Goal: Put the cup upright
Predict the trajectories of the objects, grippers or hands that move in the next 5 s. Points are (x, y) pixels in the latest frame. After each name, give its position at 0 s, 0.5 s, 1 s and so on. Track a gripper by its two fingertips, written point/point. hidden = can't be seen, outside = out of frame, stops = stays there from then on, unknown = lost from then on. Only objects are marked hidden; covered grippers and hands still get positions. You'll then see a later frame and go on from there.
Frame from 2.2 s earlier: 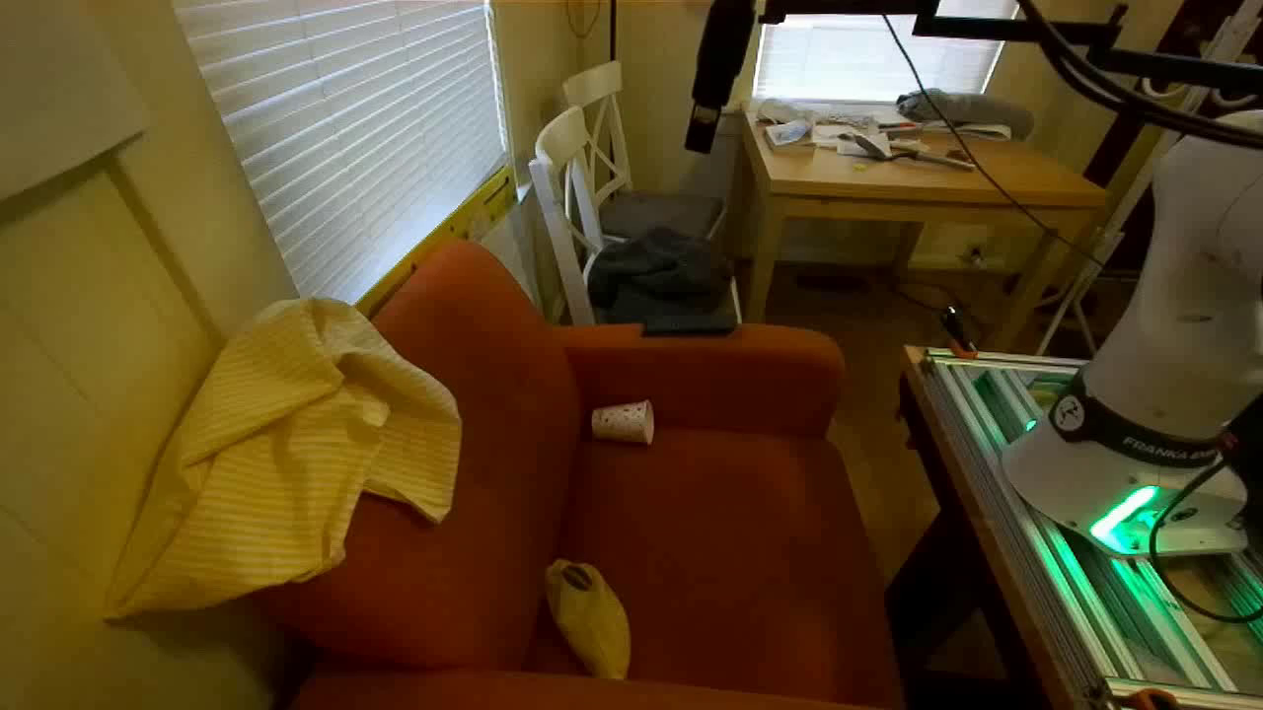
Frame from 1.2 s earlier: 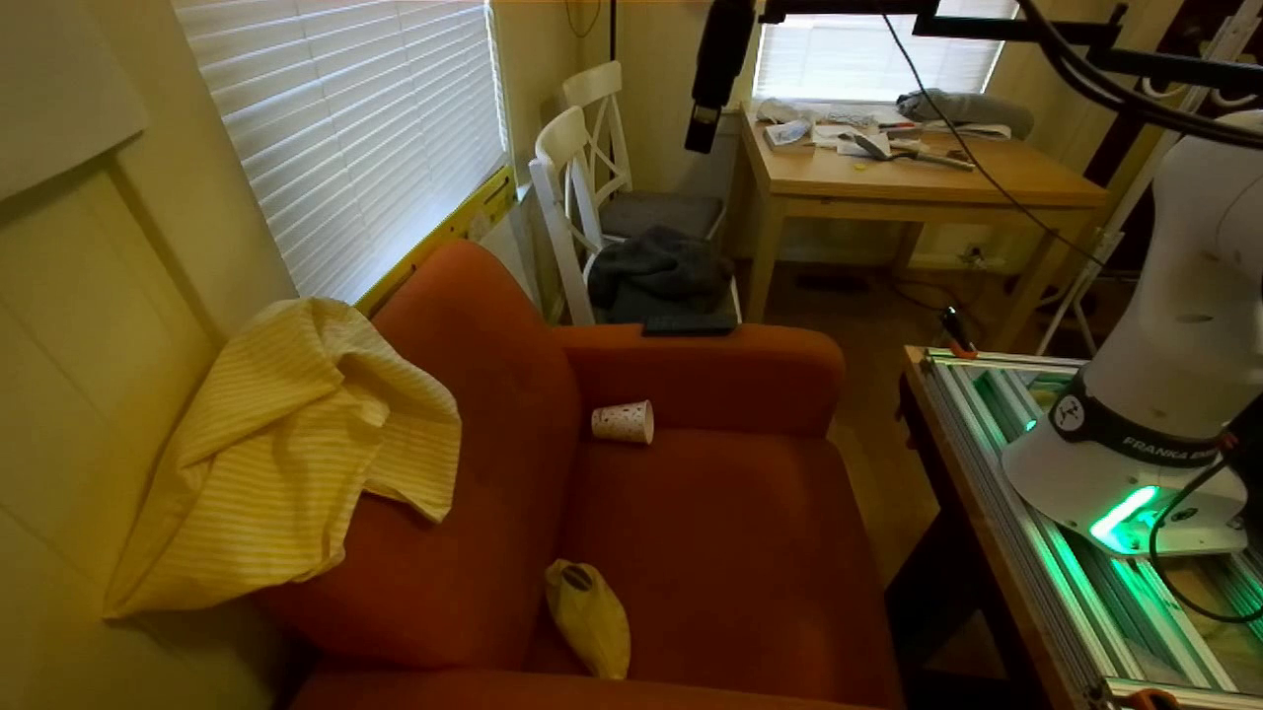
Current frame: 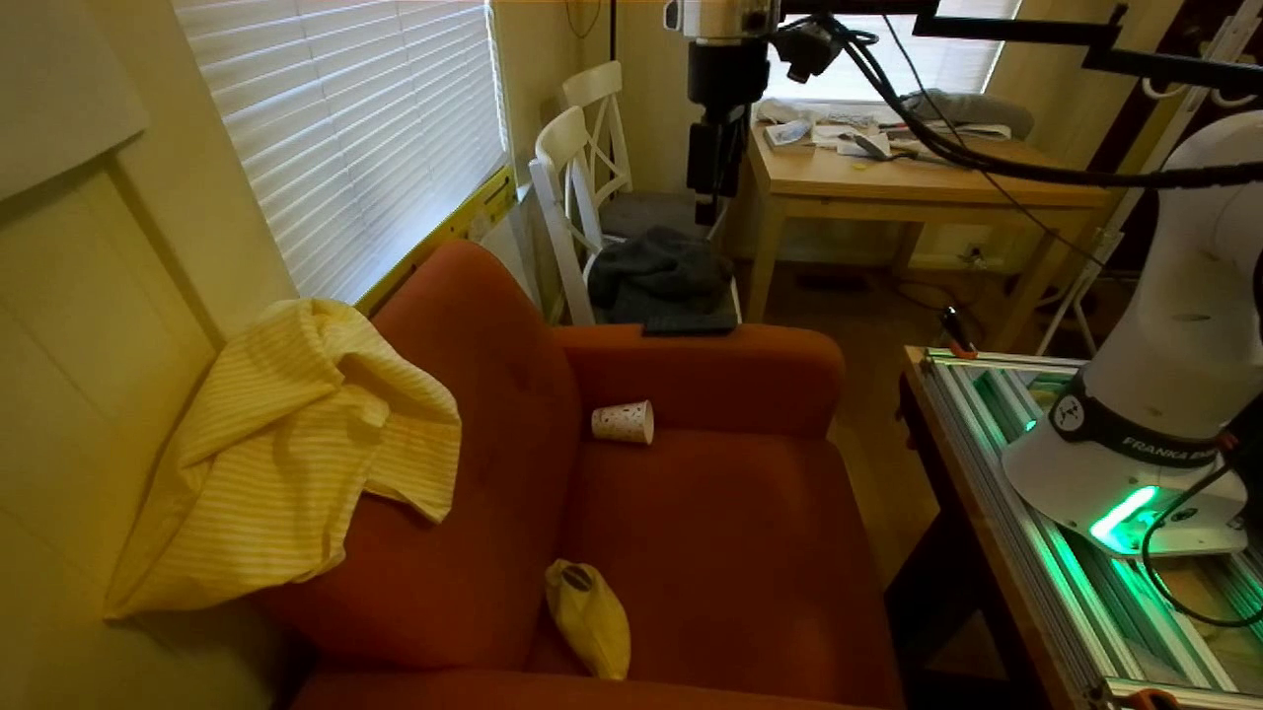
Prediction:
gripper: (726, 194)/(705, 220) (726, 194)/(704, 221) (703, 247)/(667, 274) (691, 319)/(652, 342) (695, 358)/(658, 381) (691, 357)/(655, 380) (685, 377)/(648, 397) (672, 389)/(635, 409) (684, 400)/(649, 419) (680, 392)/(645, 409) (663, 394)/(629, 411)

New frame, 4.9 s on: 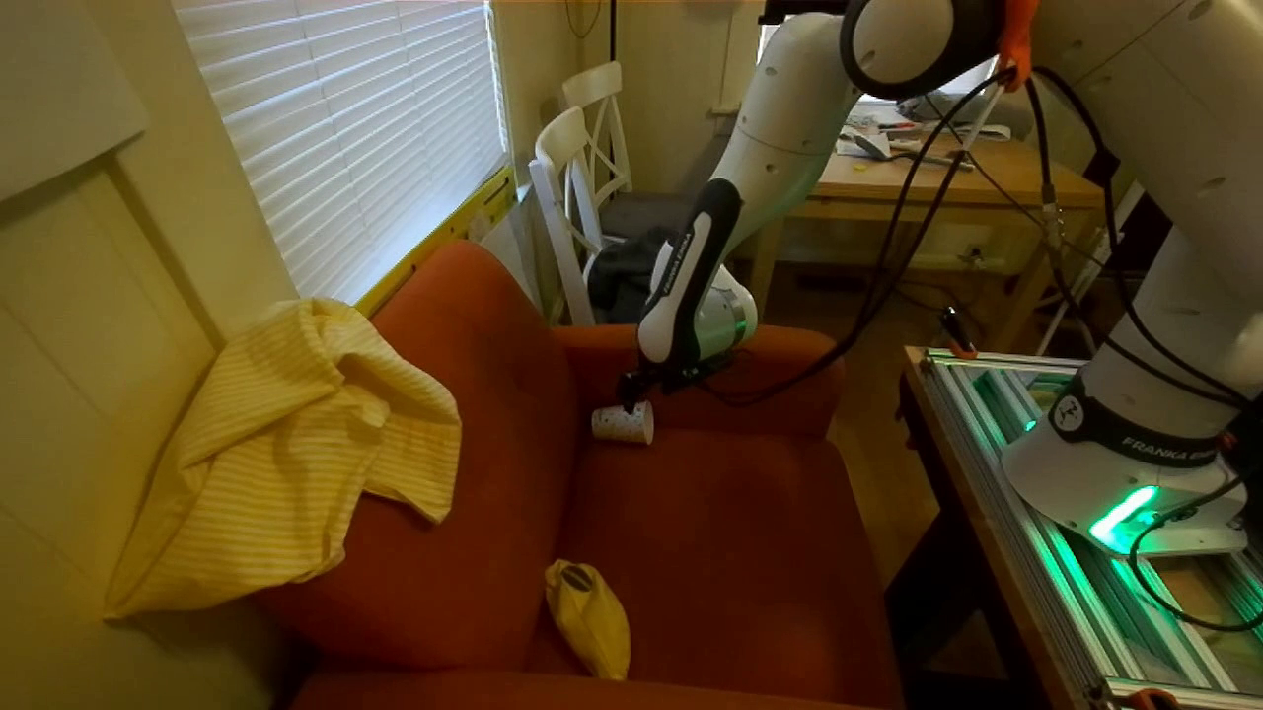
white dotted paper cup: (624, 422) (624, 422) (621, 421) (618, 420) (614, 418) (631, 413) (652, 408) (680, 402) (687, 400) (684, 401) (677, 407)
gripper: (664, 393)/(630, 410) (660, 400)/(628, 418) (650, 408)/(633, 418) (639, 415)/(637, 416) (636, 414)/(635, 415) (633, 403)/(632, 404) (662, 395)/(662, 397) (693, 383)/(693, 384) (692, 386)/(692, 388) (684, 393)/(684, 394) (677, 403)/(677, 404)

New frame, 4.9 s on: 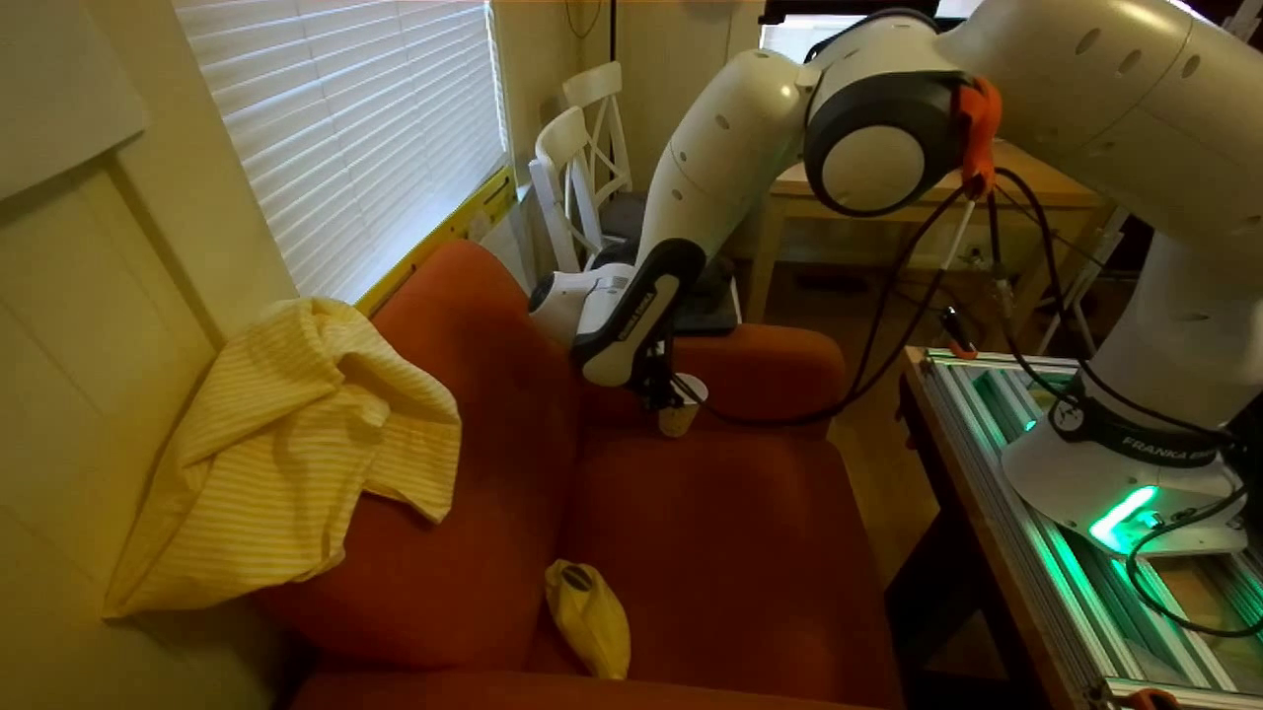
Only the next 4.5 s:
white dotted paper cup: (681, 404) (668, 415) (660, 419) stops
gripper: (679, 401)/(679, 402) (671, 407)/(671, 408) (663, 410)/(663, 411) (662, 402)/(662, 420) (642, 391)/(641, 429) (621, 375)/(611, 413) (636, 359)/(617, 393) (668, 337)/(643, 368) (692, 323)/(662, 353) (702, 306)/(671, 335)

